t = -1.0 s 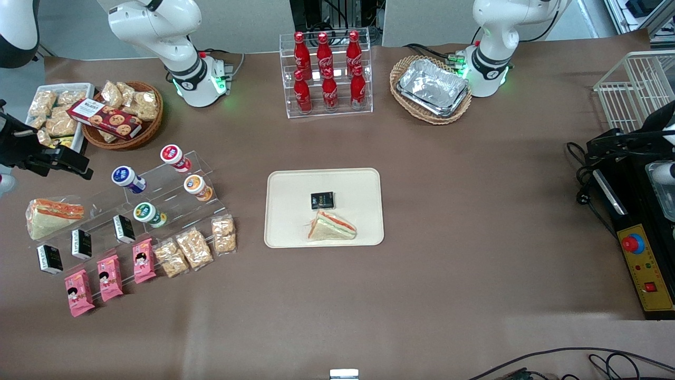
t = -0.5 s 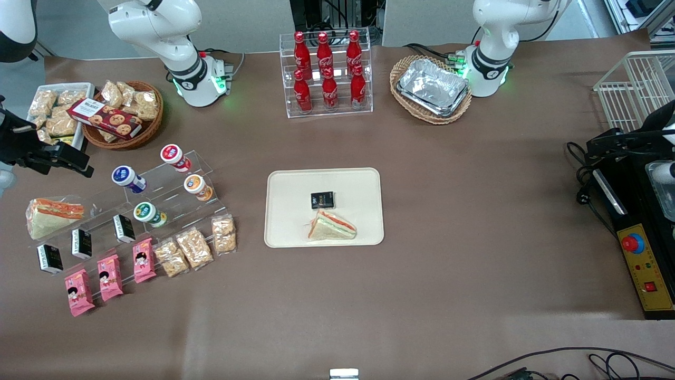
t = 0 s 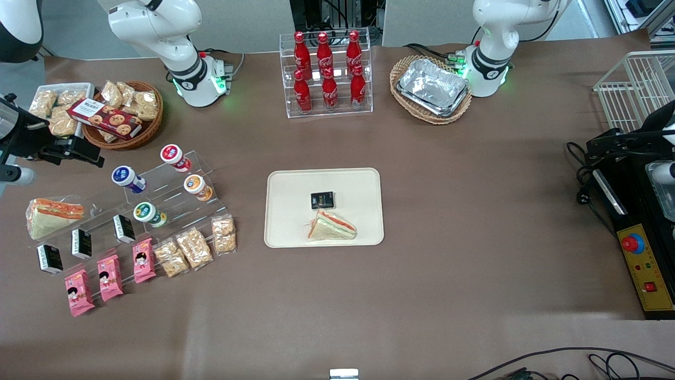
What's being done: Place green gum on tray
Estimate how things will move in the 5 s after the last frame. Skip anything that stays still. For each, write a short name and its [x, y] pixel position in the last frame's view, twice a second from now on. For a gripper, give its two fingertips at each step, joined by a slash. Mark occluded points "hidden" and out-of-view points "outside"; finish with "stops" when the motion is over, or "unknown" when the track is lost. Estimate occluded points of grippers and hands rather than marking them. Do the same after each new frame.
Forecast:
green-lidded gum bottle: [150, 214] [150, 214] [150, 214] [150, 214] [150, 214] [150, 214] [150, 214] [149, 214] [147, 214] [145, 214] [157, 200]
gripper: [63, 162]/[102, 164] [72, 145]/[110, 146] [87, 165]/[123, 162] [87, 188]/[122, 182] [109, 203]/[142, 197] [126, 210]/[157, 204] [129, 215]/[159, 208] [125, 218]/[155, 211] [132, 219]/[158, 213] [134, 219]/[153, 214] [101, 196]/[122, 190]

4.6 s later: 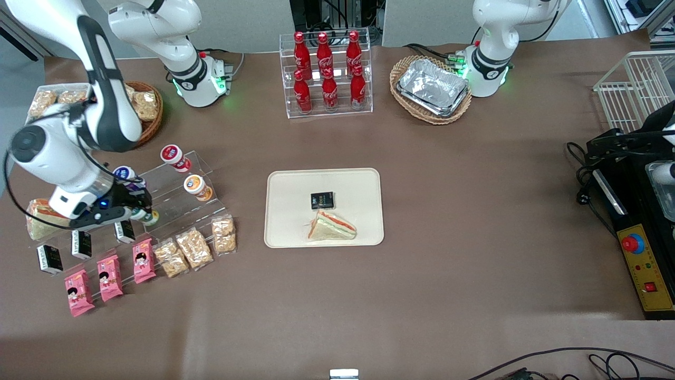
green-lidded gum bottle: [145, 214] [161, 194] [178, 174] [210, 175] [243, 187] [261, 193] hidden hidden hidden [285, 197] [285, 197]
gripper: [129, 216]/[148, 211] [91, 190]/[113, 183] [136, 172]/[159, 168] [195, 172]/[217, 170] [229, 184]/[250, 183] [248, 193]/[267, 192] [259, 198]/[277, 197] [269, 197]/[286, 196] [275, 198]/[292, 198] [269, 198]/[296, 198] [239, 205]/[269, 206]

